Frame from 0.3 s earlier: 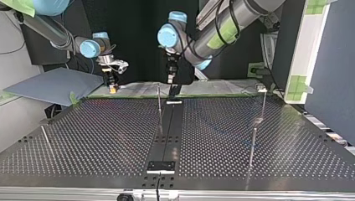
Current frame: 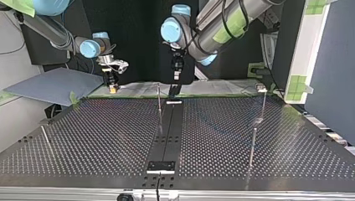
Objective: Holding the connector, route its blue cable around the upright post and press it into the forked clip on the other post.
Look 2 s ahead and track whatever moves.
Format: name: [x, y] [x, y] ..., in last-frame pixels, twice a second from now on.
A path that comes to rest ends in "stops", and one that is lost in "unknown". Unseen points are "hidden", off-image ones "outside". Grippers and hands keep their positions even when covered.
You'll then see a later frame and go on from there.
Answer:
robot's left gripper: [176, 75] [179, 71] [182, 69] [189, 64] [198, 53]

